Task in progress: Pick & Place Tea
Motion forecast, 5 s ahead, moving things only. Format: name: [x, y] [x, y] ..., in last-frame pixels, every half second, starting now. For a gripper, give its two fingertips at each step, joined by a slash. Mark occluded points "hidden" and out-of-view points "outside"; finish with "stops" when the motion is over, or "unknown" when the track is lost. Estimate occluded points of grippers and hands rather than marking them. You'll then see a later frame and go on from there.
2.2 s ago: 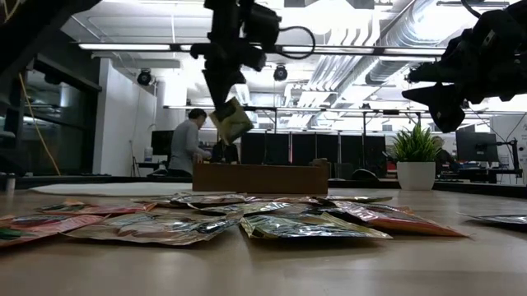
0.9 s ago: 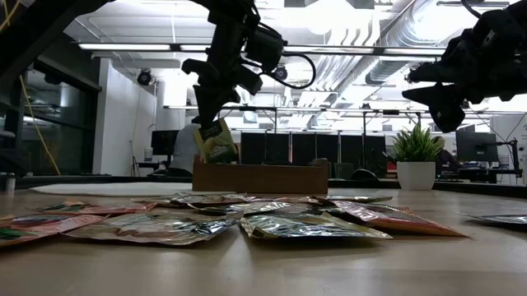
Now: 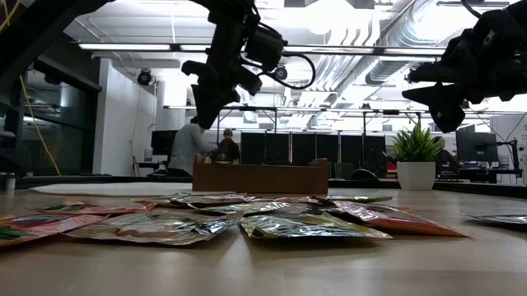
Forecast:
yellow-green tea packet: [355, 199] [355, 199] [355, 199] [355, 199] [355, 199] [355, 199] [355, 199] [357, 199] [363, 199] [369, 199] [375, 198]
robot's left gripper: [203, 128]/[199, 126] [230, 127]/[227, 126] [274, 115]/[271, 112] [283, 151]/[285, 144] [305, 153]/[312, 138] [312, 168]/[323, 154] [298, 165]/[313, 154] [296, 188]/[319, 172] [297, 201]/[332, 177] [321, 211]/[359, 186] [334, 205]/[350, 194]

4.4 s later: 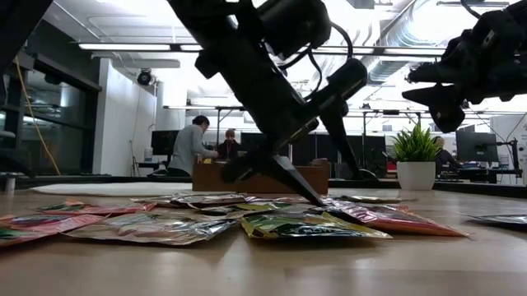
yellow-green tea packet: [367, 199] [374, 199] [373, 192] [346, 159] [318, 127] [289, 112] [259, 121] [229, 130] [224, 142] [225, 150] [226, 151]
robot's left gripper: [322, 210]/[359, 185] [331, 207]/[352, 192] [340, 199]/[341, 198] [362, 176]/[363, 176] [325, 127]/[325, 127] [255, 85]/[255, 85] [226, 97]/[226, 97] [219, 109]/[219, 109] [219, 129]/[219, 129] [219, 136]/[219, 136] [219, 137]/[218, 137]

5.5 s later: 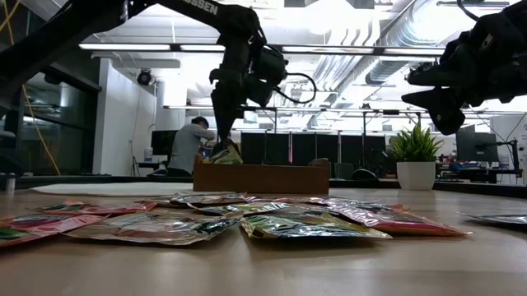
yellow-green tea packet: [224, 160] [224, 161] [224, 163] [222, 167] [220, 172] stops
robot's left gripper: [221, 137]/[219, 133] [237, 129]/[236, 124] [250, 135]/[250, 132] [247, 148]/[246, 146] [237, 157]/[235, 156] [260, 134]/[258, 133] [286, 76]/[287, 74] [288, 48]/[290, 46] [325, 30]/[328, 26] [335, 61]/[340, 55] [275, 64]/[278, 55]
robot's right gripper: [408, 84]/[402, 99] [408, 84]/[402, 99] [408, 84]/[402, 99] [408, 84]/[402, 99] [408, 84]/[402, 99] [408, 84]/[402, 99] [408, 84]/[402, 99] [407, 62]/[401, 81] [420, 12]/[408, 33] [422, 3]/[411, 22] [375, 26]/[366, 44]

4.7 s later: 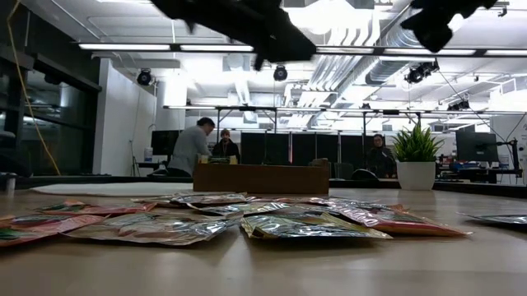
robot's left gripper: [312, 54]/[316, 48] [253, 84]/[257, 74] [171, 140]/[173, 132] [150, 156]/[150, 147] [146, 161]/[146, 154] [146, 161]/[146, 153] [147, 161]/[148, 152] [149, 162]/[156, 149] [177, 165]/[187, 150] [162, 190]/[176, 177] [162, 215]/[179, 202]
robot's right gripper: [406, 9]/[397, 27] [347, 33]/[337, 52] [288, 85]/[281, 103] [236, 157]/[233, 167] [235, 180]/[233, 186] [233, 180]/[232, 185] [236, 201]/[234, 204] [234, 205]/[233, 206] [230, 202]/[230, 203] stops

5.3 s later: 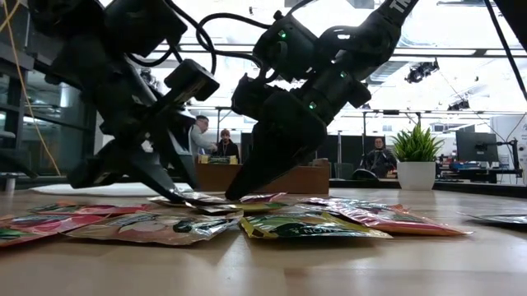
light brown tea packet: [204, 199] [206, 198] [200, 166] [204, 118] [234, 93] [259, 111] [259, 131] [259, 151] [260, 153] [259, 163] hidden
robot's left gripper: [178, 210]/[193, 198] [184, 207]/[184, 207] [183, 179]/[183, 179] [186, 116]/[186, 116] [223, 87]/[223, 87] [248, 115]/[248, 115] [251, 128]/[251, 128] [248, 142]/[248, 142] [252, 146]/[252, 146] [252, 144]/[250, 146] [249, 125]/[248, 127]
robot's right gripper: [229, 201]/[229, 203] [233, 193]/[232, 198] [246, 127]/[244, 139] [304, 83]/[296, 99] [374, 51]/[364, 66] [383, 38]/[376, 53] [403, 50]/[396, 64] [405, 51]/[398, 65] [405, 51]/[397, 65] [404, 51]/[397, 65] [400, 49]/[393, 63]

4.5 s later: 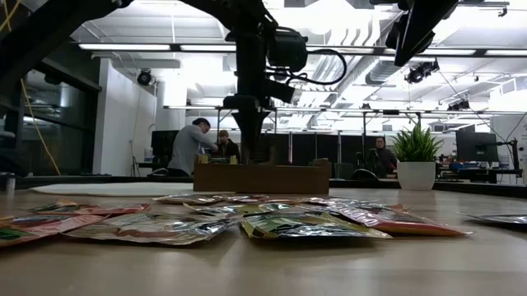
robot's left gripper: [252, 144]/[250, 146] [249, 125]/[248, 127] [257, 122]/[253, 122] [261, 133]/[261, 133] [262, 156]/[262, 156] [259, 155]/[259, 155] [253, 135]/[253, 135] [234, 102]/[234, 102] [237, 116]/[237, 116] [237, 101]/[237, 101] [191, 79]/[191, 79]
robot's right gripper: [404, 51]/[397, 65] [400, 49]/[393, 63] [399, 48]/[392, 63] [398, 48]/[392, 62] [397, 47]/[390, 61] [396, 47]/[390, 61] [397, 47]/[390, 61] [408, 50]/[399, 64] [453, 52]/[434, 66] [494, 75]/[469, 97] [467, 13]/[436, 43]

